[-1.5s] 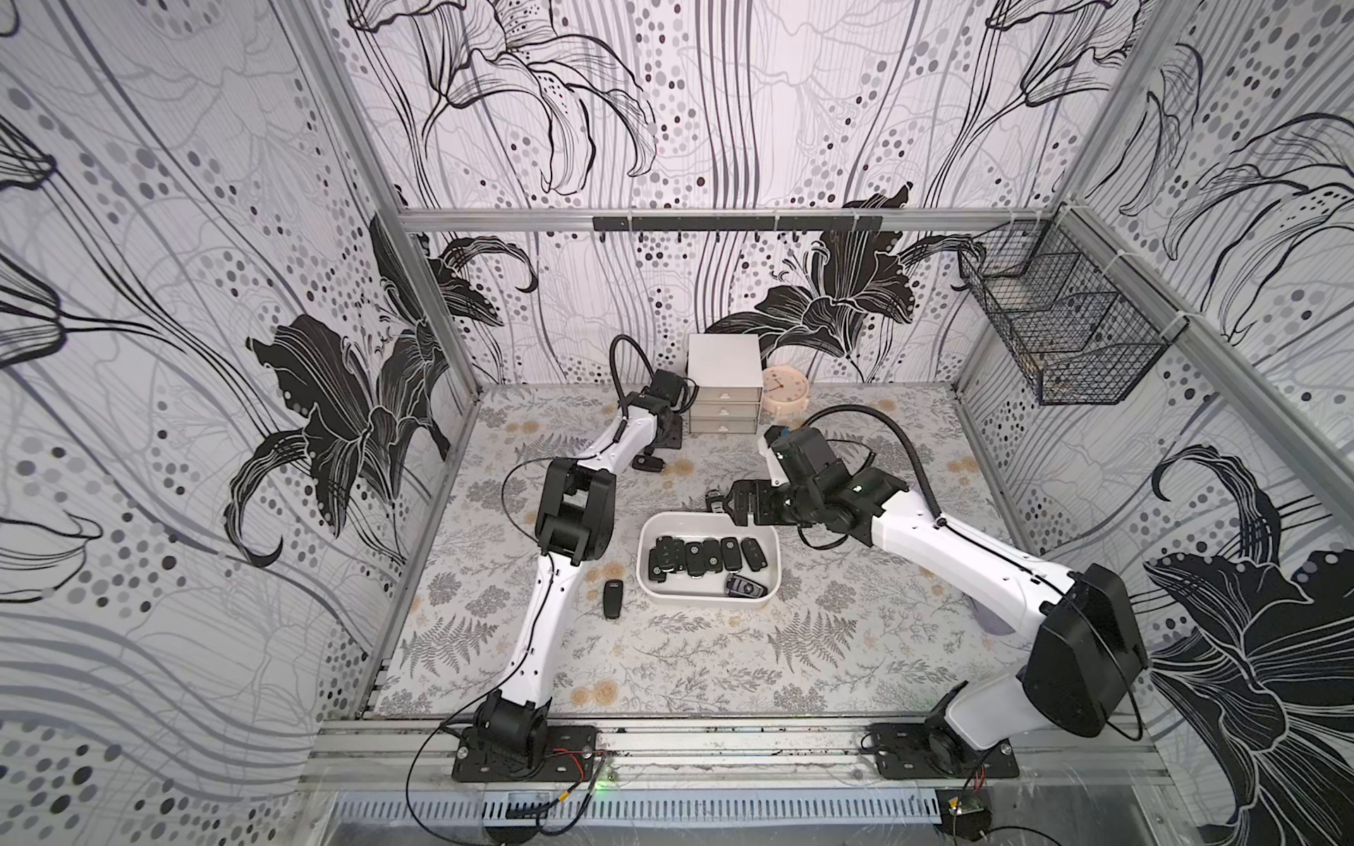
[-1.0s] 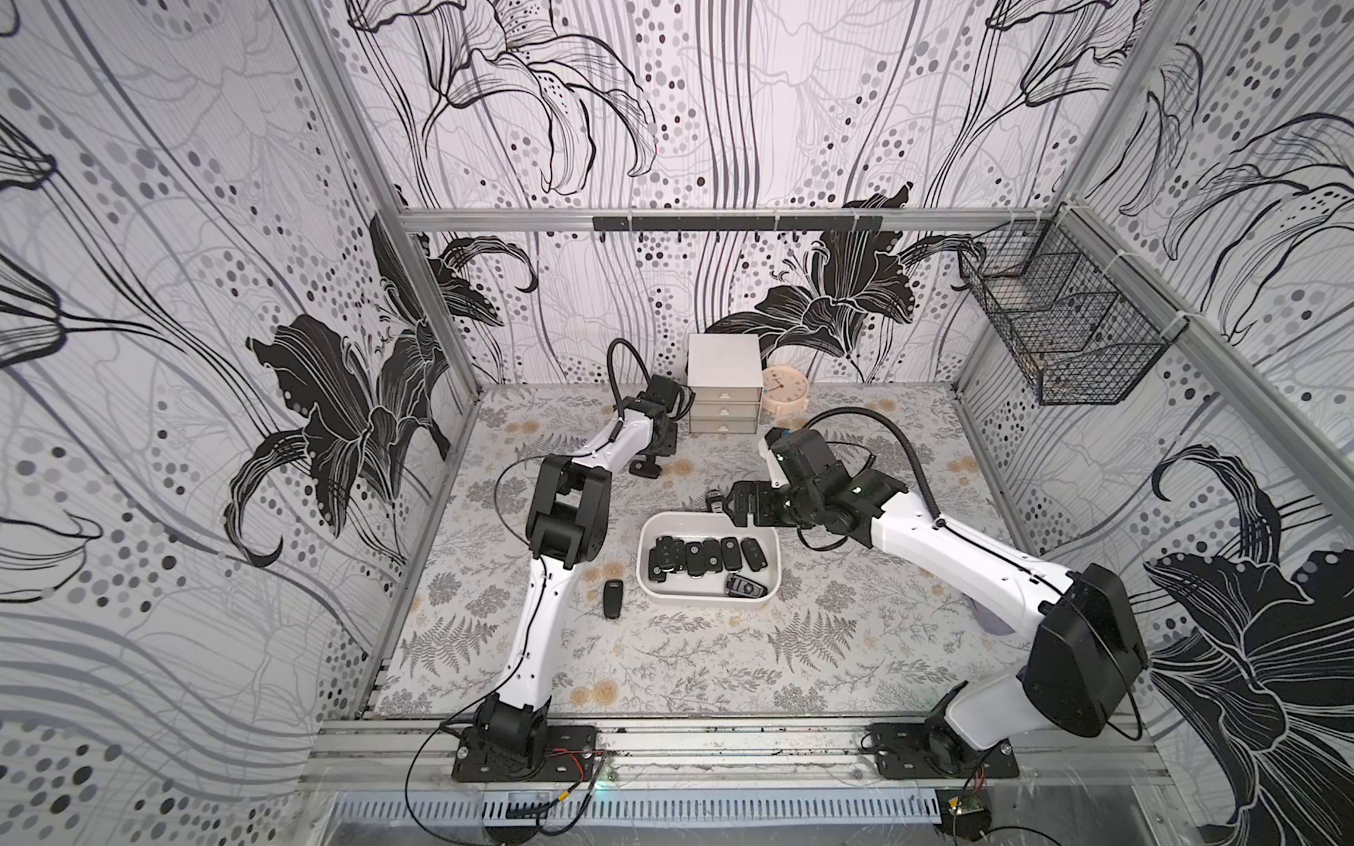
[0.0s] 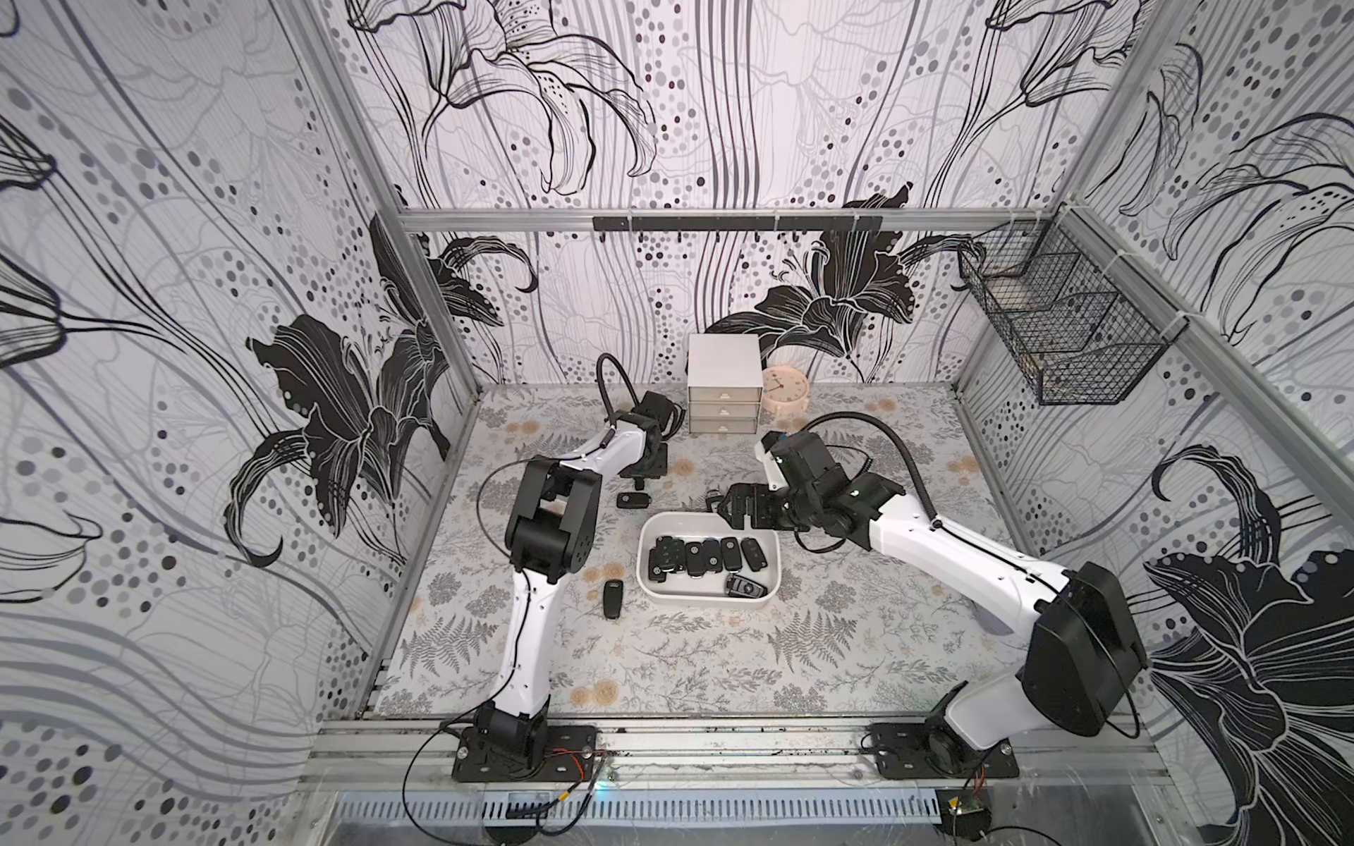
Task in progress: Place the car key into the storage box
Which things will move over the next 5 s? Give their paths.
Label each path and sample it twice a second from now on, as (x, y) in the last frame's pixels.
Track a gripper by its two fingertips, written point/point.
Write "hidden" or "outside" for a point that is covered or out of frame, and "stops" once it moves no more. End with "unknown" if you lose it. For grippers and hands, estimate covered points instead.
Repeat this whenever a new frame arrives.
slim black car key: (637, 484) (635, 484) (634, 484) (633, 484) (633, 479) (626, 461) (673, 529) (696, 575) (700, 586) stops
robot's left gripper: (627, 468)/(643, 468) (626, 452)/(642, 451) (617, 468)/(644, 466) (615, 471)/(641, 468) (619, 471)/(637, 469) (617, 447)/(636, 445) (672, 505)/(690, 512) (701, 551)/(717, 563) (697, 565)/(719, 583) (693, 553)/(722, 573) (631, 532)/(685, 534)
robot's right gripper: (720, 509)/(766, 511) (722, 510)/(768, 512) (727, 515)/(772, 517) (730, 515)/(776, 516) (730, 515)/(776, 517) (730, 515)/(776, 516) (751, 529)/(798, 526) (774, 554)/(822, 550) (777, 559)/(825, 557) (775, 560)/(823, 559) (751, 544)/(798, 542)

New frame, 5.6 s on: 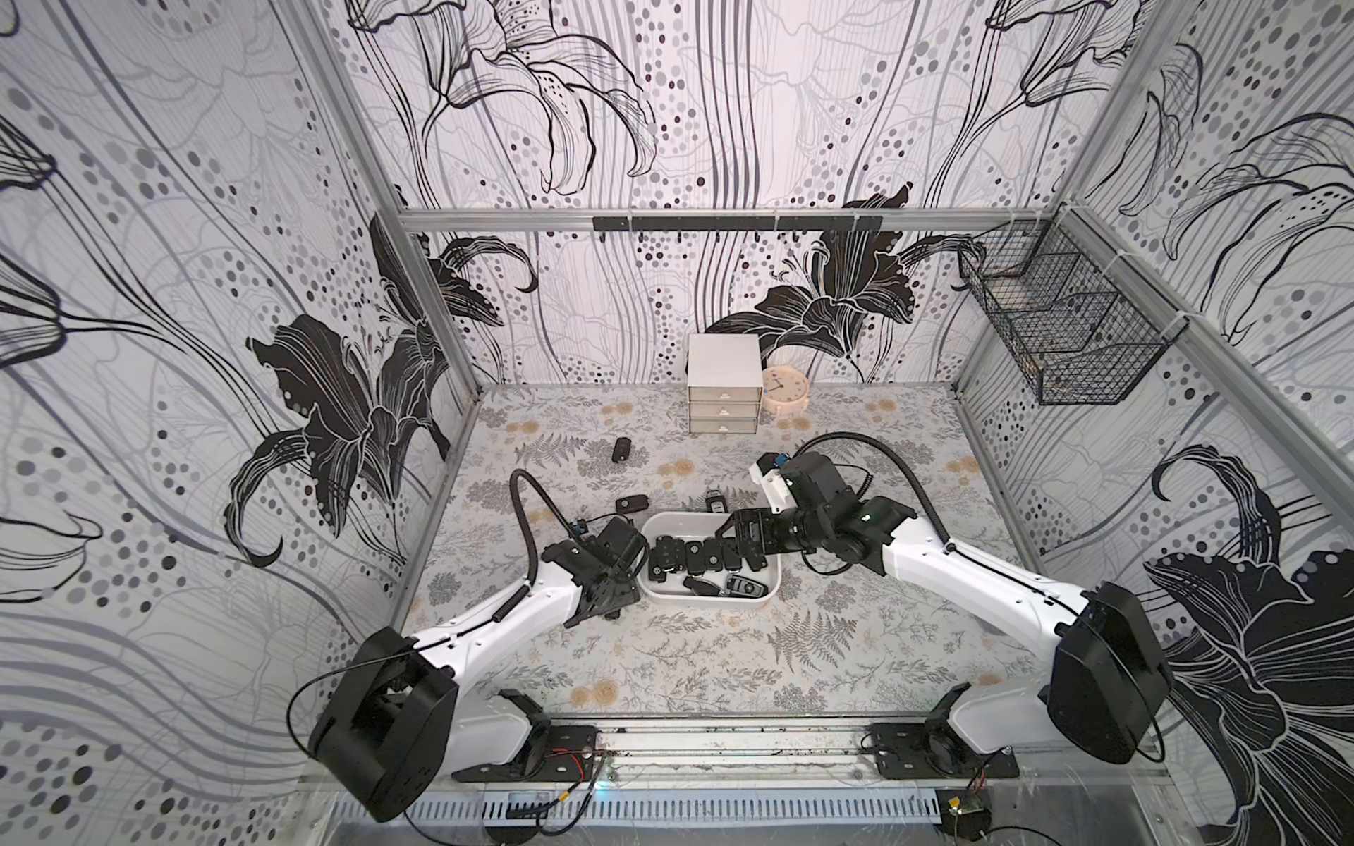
rounded black car key: (611, 599) hidden hidden hidden hidden (685, 544) stops
robot's left gripper: (581, 606)/(623, 590) (593, 610)/(624, 598) (601, 584)/(619, 577) (651, 540)/(669, 535) (681, 541)/(699, 539) (673, 547)/(696, 545) (669, 536)/(704, 531) (626, 510)/(677, 496) (589, 500)/(638, 484) (596, 466)/(638, 456) (599, 450)/(635, 445)
robot's right gripper: (717, 536)/(759, 532) (714, 533)/(756, 529) (713, 533)/(756, 529) (718, 537)/(761, 532) (726, 538)/(770, 534) (728, 539)/(773, 534) (728, 539)/(772, 535) (717, 525)/(760, 521) (696, 507)/(740, 503) (676, 500)/(721, 489) (678, 491)/(724, 478)

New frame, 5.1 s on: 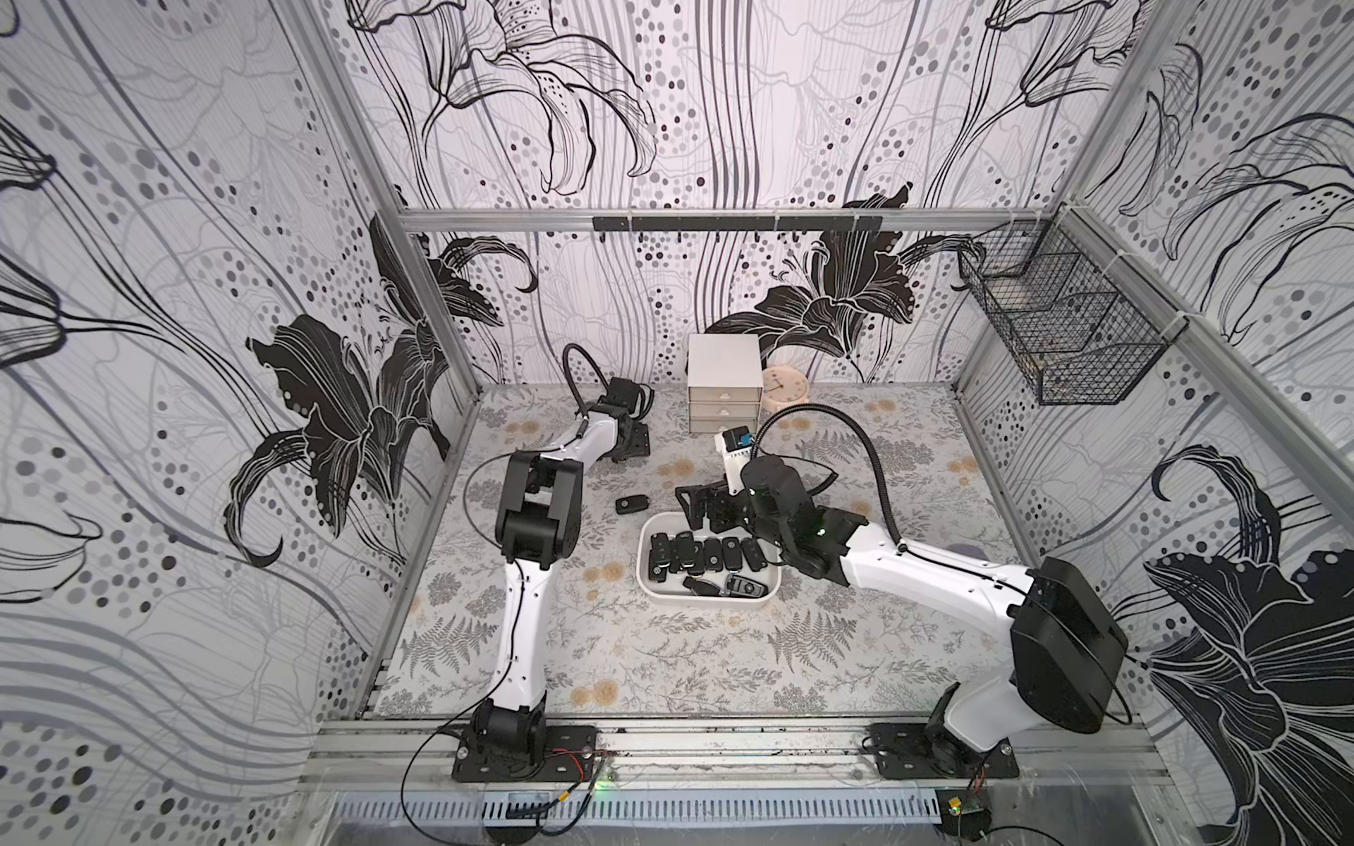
small black car key: (620, 450) (618, 453) (616, 457) hidden hidden hidden hidden hidden hidden (707, 548) (707, 548)
robot's left gripper: (599, 448)/(634, 444) (607, 448)/(623, 446) (604, 450)/(620, 447) (625, 463)/(642, 458) (685, 510)/(703, 505) (699, 545)/(717, 542) (697, 547)/(715, 544) (691, 545)/(714, 542) (689, 539)/(718, 535) (640, 510)/(692, 497) (577, 507)/(628, 494)
robot's right gripper: (678, 491)/(725, 478) (682, 494)/(729, 483) (677, 508)/(727, 496) (713, 529)/(762, 514) (744, 556)/(792, 536) (744, 558)/(792, 538) (744, 559)/(792, 539) (743, 559)/(791, 541) (742, 560)/(790, 542) (737, 561)/(785, 542) (722, 551)/(771, 532)

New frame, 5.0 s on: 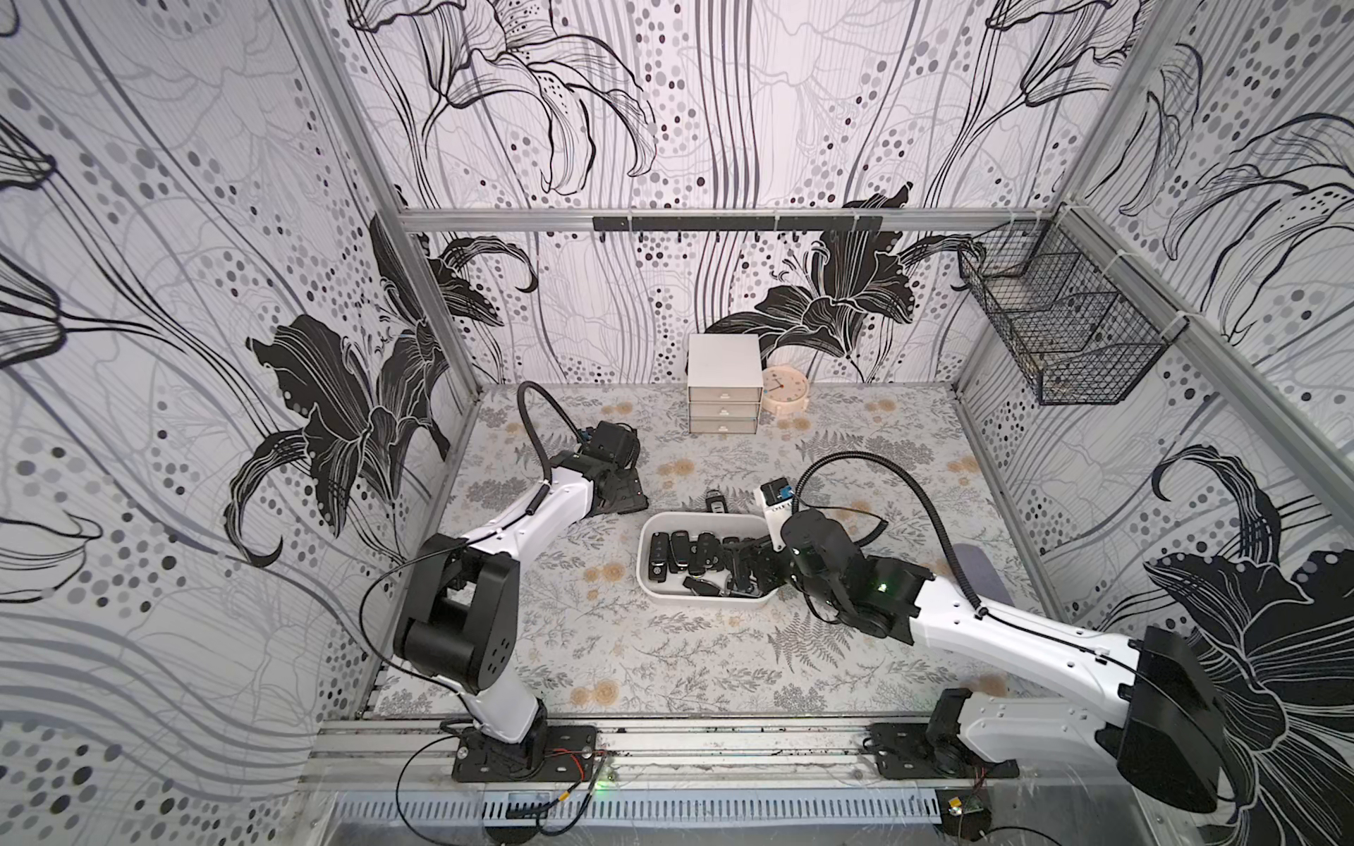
robot's left gripper: (577, 507)/(628, 494) (587, 521)/(635, 515) (598, 508)/(639, 504) (613, 501)/(639, 498) (620, 499)/(636, 497) (646, 493)/(663, 490) (710, 536)/(728, 533) (725, 547)/(742, 544) (718, 546)/(735, 544) (712, 544)/(739, 542) (707, 525)/(741, 520)
robot's right gripper: (721, 550)/(769, 531) (714, 536)/(762, 518) (716, 523)/(764, 508) (713, 526)/(759, 510) (711, 527)/(756, 510) (729, 536)/(774, 519) (768, 556)/(814, 542) (787, 564)/(834, 552) stops

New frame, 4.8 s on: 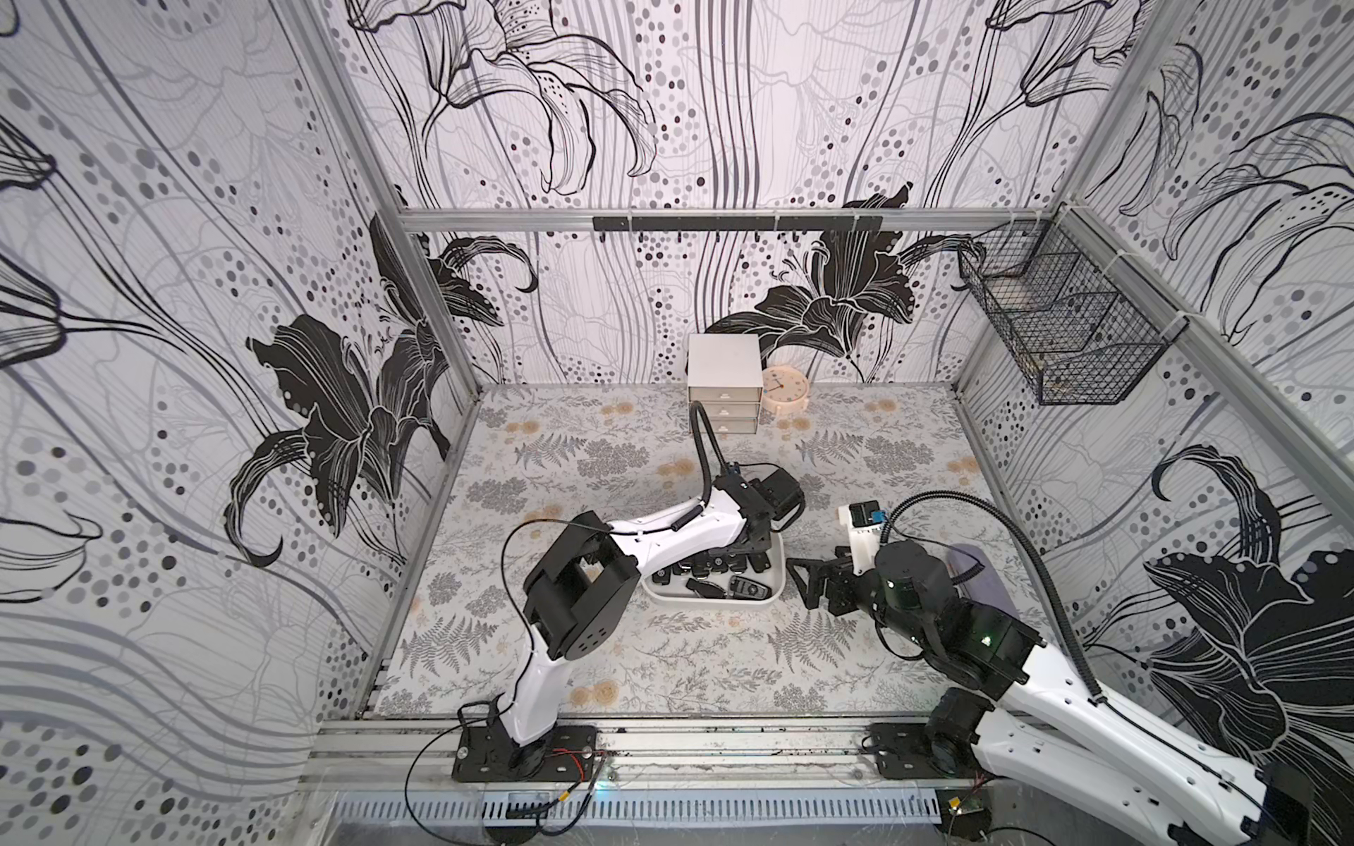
black oblong car key: hidden (724, 546) (724, 546) (724, 546) (716, 550) (677, 562) (670, 564) stops
slim black car key: (704, 588) (704, 588) (704, 588) (704, 588) (695, 592) (656, 606) (649, 608) stops
rounded black car key: hidden (683, 550) hidden hidden (675, 554) (635, 566) (628, 568) stops
small black car key: hidden (704, 552) (704, 552) (704, 552) (695, 556) (654, 568) stops
white storage box: (713, 558) (713, 558) (713, 558) (713, 558) (703, 562) (663, 574) (656, 576) stops
robot's left gripper: (716, 538)/(744, 534) (664, 535)/(718, 523) (617, 567)/(670, 548) (610, 600)/(658, 575) (591, 617)/(638, 587) (550, 641)/(595, 603) (541, 637)/(589, 596) (552, 599)/(603, 564) (572, 577)/(624, 549) (588, 564)/(639, 541) (596, 556)/(646, 535)
robot's right gripper: (786, 565)/(833, 553) (770, 560)/(817, 550) (751, 548)/(799, 538) (750, 535)/(799, 527) (749, 530)/(799, 522) (741, 530)/(790, 523) (706, 516)/(752, 506) (694, 509)/(730, 502) (699, 512)/(733, 505) (704, 505)/(725, 501) (714, 506)/(733, 504)

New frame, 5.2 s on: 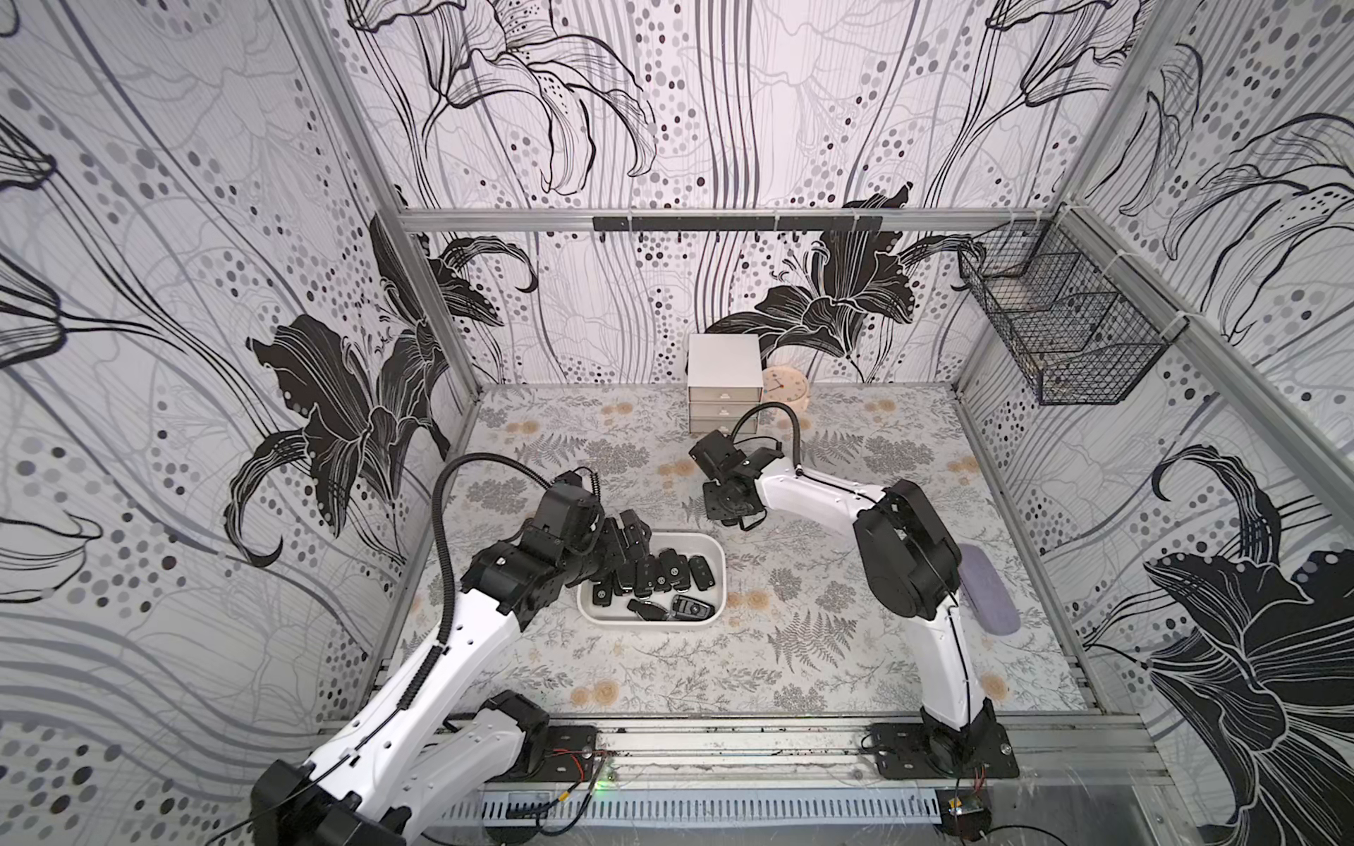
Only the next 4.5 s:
black and silver car key: (721, 508) (717, 514) (705, 555) (694, 573) stops
robot's left gripper: (600, 554)/(650, 533) (603, 545)/(652, 526) (583, 538)/(632, 516) (580, 540)/(629, 517) (580, 540)/(628, 517) (580, 541)/(628, 517) (570, 531)/(620, 506) (526, 521)/(578, 495) (483, 523)/(533, 497) (490, 509)/(541, 490)
robot's right gripper: (719, 504)/(739, 501) (709, 502)/(731, 501) (690, 547)/(712, 544) (685, 565)/(707, 562) (685, 570)/(708, 567) (676, 563)/(711, 560) (686, 535)/(742, 526) (789, 504)/(848, 501) (891, 516)/(951, 525) (878, 502)/(933, 508)

